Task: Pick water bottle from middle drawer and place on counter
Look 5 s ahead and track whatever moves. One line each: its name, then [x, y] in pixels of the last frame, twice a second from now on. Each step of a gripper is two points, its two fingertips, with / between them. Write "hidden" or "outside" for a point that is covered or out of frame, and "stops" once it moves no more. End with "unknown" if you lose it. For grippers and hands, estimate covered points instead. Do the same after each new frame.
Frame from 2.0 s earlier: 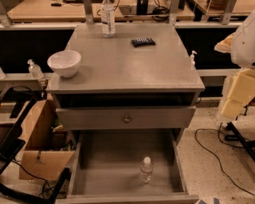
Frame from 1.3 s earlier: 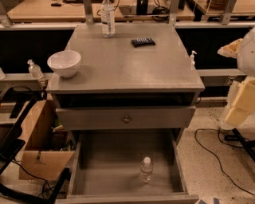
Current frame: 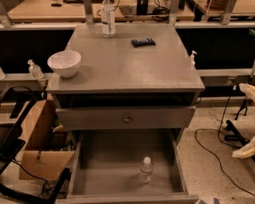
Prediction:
robot gripper with yellow fingers: [240, 86]/[233, 155] [236, 88]/[229, 157] [233, 95]/[223, 161] [216, 121]/[206, 177] [201, 134]/[192, 183] [180, 140]/[172, 187] [159, 147]/[151, 190] [150, 148]/[145, 185] [142, 155]/[139, 175] [141, 157]/[139, 171] [139, 158]/[137, 172]

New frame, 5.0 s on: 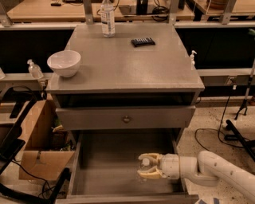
clear plastic water bottle with white cap: [144, 171] [138, 163] [132, 156] [134, 115] [138, 95] [145, 80] [158, 49] [161, 33] [162, 21] [167, 30] [170, 41]
robot gripper with yellow fingers: [139, 158]/[137, 172] [133, 147]/[130, 162] [127, 135]/[122, 153] [127, 92]/[118, 110] [131, 71]/[121, 88] [138, 56]/[129, 71] [152, 29]/[145, 36] [157, 14]/[151, 20] [159, 4]/[154, 8] [163, 14]/[158, 18] [166, 25]/[162, 29]

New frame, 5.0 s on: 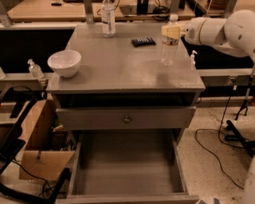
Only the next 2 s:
robot gripper with yellow fingers: [166, 25]/[162, 29] [166, 26]/[162, 30] [167, 26]/[162, 30] [168, 25]/[161, 32] [170, 22]/[155, 37]

